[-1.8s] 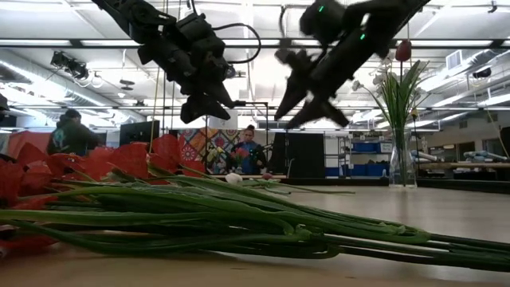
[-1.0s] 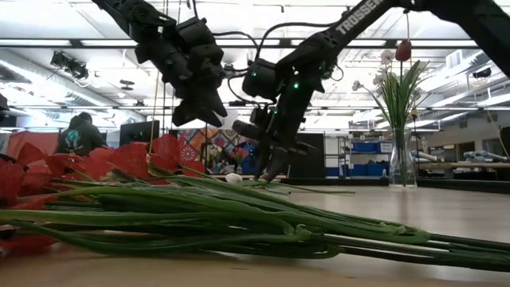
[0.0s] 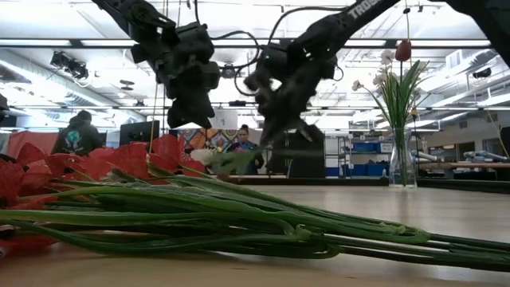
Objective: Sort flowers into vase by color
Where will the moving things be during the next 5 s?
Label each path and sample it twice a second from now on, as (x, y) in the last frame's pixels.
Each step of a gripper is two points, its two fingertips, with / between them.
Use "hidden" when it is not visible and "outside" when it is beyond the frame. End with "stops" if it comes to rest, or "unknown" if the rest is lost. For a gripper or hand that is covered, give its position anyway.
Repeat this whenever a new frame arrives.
white tulip: (247, 159) (313, 180) (339, 188) stops
dark red tulip: (243, 162) (326, 181) (359, 189) (359, 189) (357, 189) (326, 174) (277, 92) (254, 36) (250, 24) (248, 27) (241, 27)
robot's left gripper: (209, 127)/(212, 117) (210, 109)/(209, 96) (218, 103)/(218, 90) (231, 98)/(232, 86) (231, 103)/(232, 93) (230, 105)/(233, 95) (216, 69)/(218, 58) (242, 15)/(241, 1) (252, 23)/(252, 11) (252, 20)/(252, 19) (246, 23)/(246, 23)
robot's right gripper: (262, 144)/(262, 144) (357, 115)/(357, 115) (330, 116)/(332, 117) (351, 163)/(353, 164) (351, 197)/(352, 195) (345, 196)/(346, 196) (254, 80)/(255, 80) (252, 15)/(252, 16) (250, 3)/(250, 3) (247, 5)/(249, 13) (246, 1)/(247, 7)

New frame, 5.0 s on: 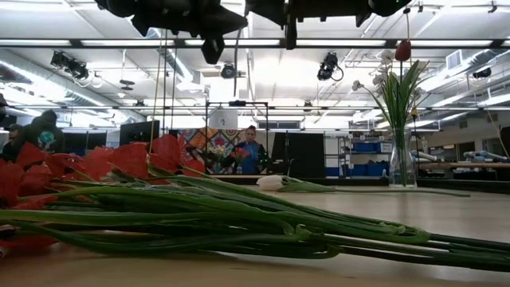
dark red tulip: (241, 27) (306, 29) (372, 31) (423, 35) (414, 48) (406, 62) (403, 78) (404, 94) (405, 107) stops
dark red tulip: (402, 107) (402, 107) (402, 107) (402, 107) (400, 107) (398, 107) (396, 108) (392, 109) stops
robot's left gripper: (246, 23)/(246, 23) (245, 52)/(245, 35) (241, 61)/(244, 43) (240, 64)/(244, 47) (238, 65)/(244, 51) (237, 64)/(244, 52) (235, 70)/(240, 61) (232, 74)/(238, 65) (226, 84)/(234, 72) (209, 104)/(219, 91) (170, 124)/(184, 113)
robot's right gripper: (246, 1)/(247, 7) (278, 33)/(279, 34) (388, 15)/(389, 15) (432, 17)/(433, 17) (443, 15)/(444, 15) (410, 32)/(411, 32) (393, 50)/(395, 50) (387, 72)/(397, 72) (400, 73)/(419, 79) (411, 64)/(429, 74) (402, 52)/(417, 67)

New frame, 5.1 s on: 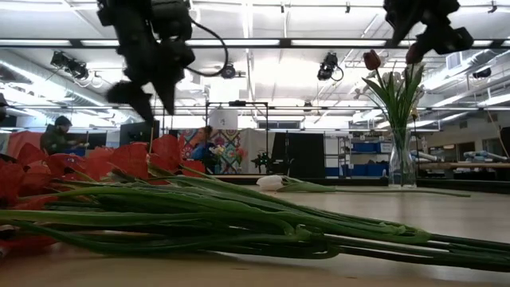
orange-red flower bunch: hidden hidden hidden hidden (182, 155) (198, 121) (160, 72) (155, 77) (153, 79) (150, 93) (150, 114)
robot's left gripper: (153, 126)/(171, 115) (73, 132)/(107, 126) (38, 189)/(83, 184) (84, 198)/(89, 197) (178, 154)/(179, 154) (194, 118)/(195, 118) (158, 71)/(158, 71) (152, 81)/(152, 81) (149, 81)/(149, 81) (147, 91)/(147, 90) (142, 103)/(149, 101)
robot's right gripper: (394, 48)/(409, 64) (377, 66)/(393, 82) (376, 97)/(389, 110) (362, 97)/(373, 110) (365, 97)/(374, 109) (366, 99)/(376, 109) (344, 99)/(356, 108) (328, 96)/(341, 105) (329, 98)/(342, 107) (329, 98)/(342, 106) (325, 118)/(337, 130)

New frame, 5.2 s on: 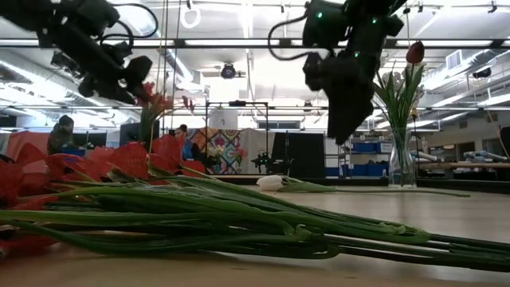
white tulip: (339, 187) (316, 168) (294, 149) (271, 120) (247, 52) (243, 43) (232, 39) (156, 47) (134, 56) (134, 75) (135, 97)
robot's left gripper: (136, 103)/(149, 100) (109, 80)/(127, 75) (116, 66)/(129, 59) (155, 43)/(161, 32) (214, 29)/(216, 14) (242, 36)/(244, 22) (240, 40)/(240, 39) (154, 53)/(154, 53) (135, 58)/(135, 58) (137, 73)/(139, 73) (126, 97)/(140, 93)
robot's right gripper: (330, 139)/(338, 146) (338, 195)/(343, 192) (335, 195)/(335, 195) (250, 97)/(250, 98) (240, 33)/(240, 33) (241, 39)/(241, 39) (244, 52)/(245, 55) (264, 86)/(269, 94) (263, 86)/(269, 94) (264, 87)/(270, 96) (281, 104)/(288, 114)

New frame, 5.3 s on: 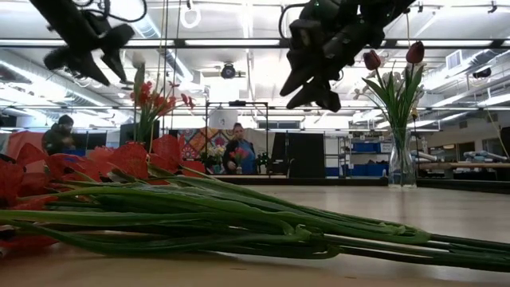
red flower bunch with long leaves: (207, 209) (207, 209) (207, 209) (207, 209) (206, 210) (205, 210) (225, 179) (205, 74) (186, 11) (192, 9) (197, 13)
robot's left gripper: (110, 85)/(126, 80) (127, 65)/(136, 58) (138, 68)/(144, 60) (101, 80)/(103, 72) (76, 79)/(73, 64) (75, 77)/(73, 62) (76, 79)/(75, 64) (108, 74)/(111, 63) (157, 17)/(161, 2) (185, 12)/outside (185, 13)/(189, 1)
robot's right gripper: (281, 94)/(287, 107) (281, 87)/(284, 97) (262, 44)/(266, 58) (244, 20)/(249, 39) (353, 119)/(336, 150) (268, 213)/(271, 214) (261, 227)/(263, 228) (215, 65)/(216, 66) outside outside (198, 7)/(198, 8)

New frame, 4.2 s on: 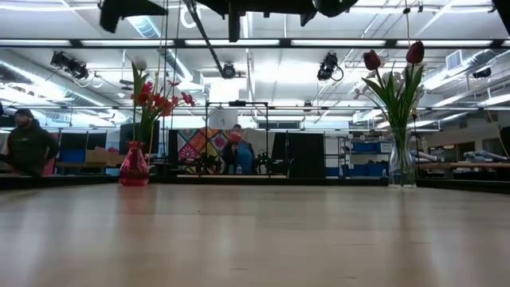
red flower bunch with long leaves: (190, 6) (194, 10) (198, 14) (201, 19) (192, 32) (140, 52) (131, 64) (128, 73) (116, 97) stops
robot's left gripper: (168, 13)/outside (186, 11)/outside (184, 20)/(192, 2) (195, 20)/outside (199, 14)/(199, 13) (137, 47)/(138, 47) (133, 62)/(134, 61) (117, 73)/(133, 70) (87, 77)/(112, 74) (63, 57)/(85, 47) (32, 77)/(59, 70)
robot's right gripper: outside outside/(193, 0) (203, 14)/(204, 15) (201, 17)/(201, 17) (200, 25)/(202, 31) (207, 49)/(212, 61) (207, 49)/(212, 61) (219, 79)/(227, 93) (222, 84)/(231, 99) (225, 85)/(233, 101) (235, 95)/(243, 110)

